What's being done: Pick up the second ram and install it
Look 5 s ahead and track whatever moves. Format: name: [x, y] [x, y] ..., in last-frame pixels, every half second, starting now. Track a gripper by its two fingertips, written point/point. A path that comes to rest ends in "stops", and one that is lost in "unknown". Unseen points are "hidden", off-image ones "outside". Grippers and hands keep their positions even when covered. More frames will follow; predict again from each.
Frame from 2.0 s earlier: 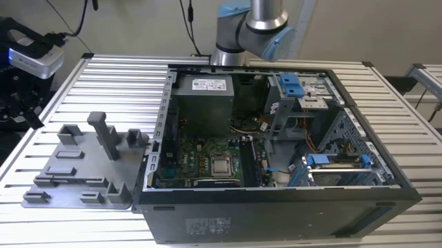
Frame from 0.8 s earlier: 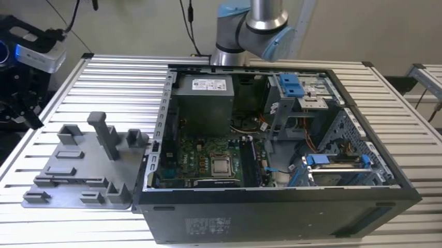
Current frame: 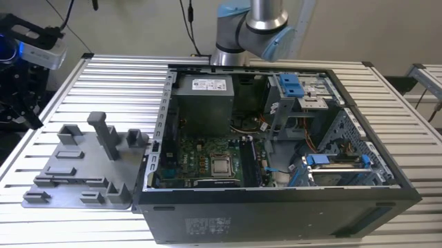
gripper: [35, 127]/[35, 127] [35, 127]/[34, 127] [34, 127]/[34, 127] [35, 127]/[35, 127] [38, 126]/[37, 126] [39, 124]/[39, 124] [39, 124]/[38, 125] [42, 120]/[35, 129] [45, 115]/[31, 132] stops

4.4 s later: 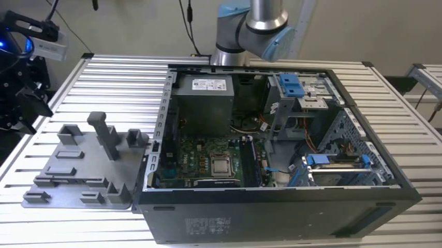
gripper: [45, 115]/[31, 132] [47, 118]/[33, 135] [49, 121]/[35, 138] [51, 124]/[37, 140] [52, 126]/[39, 143] [54, 128]/[41, 145] [56, 130]/[43, 147] [57, 132]/[45, 149] stops

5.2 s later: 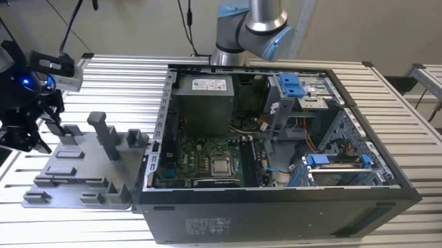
gripper: [59, 135]/[47, 152] [60, 137]/[48, 154] [62, 140]/[51, 157] [63, 143]/[53, 159] [64, 145]/[54, 161] [64, 145]/[54, 161] [64, 146]/[55, 162] [66, 148]/[56, 164] [67, 150]/[57, 166] [68, 152]/[58, 169] [69, 156]/[60, 172]

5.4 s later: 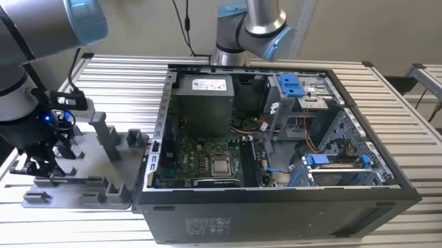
gripper: [69, 159]/[61, 175] [70, 161]/[62, 178] [70, 163]/[62, 179] [71, 163]/[62, 179] [71, 164]/[63, 180] [71, 165]/[63, 181] [72, 166]/[64, 183] [72, 168]/[63, 184] [72, 169]/[64, 185] stops

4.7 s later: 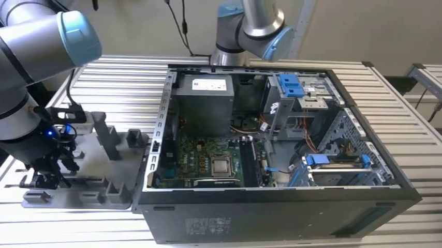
gripper: [73, 170]/[67, 186] [73, 172]/[66, 188] [73, 173]/[66, 189] [73, 173]/[66, 189] [73, 172]/[66, 189] [72, 173]/[66, 188] [71, 178]/[69, 183] stops

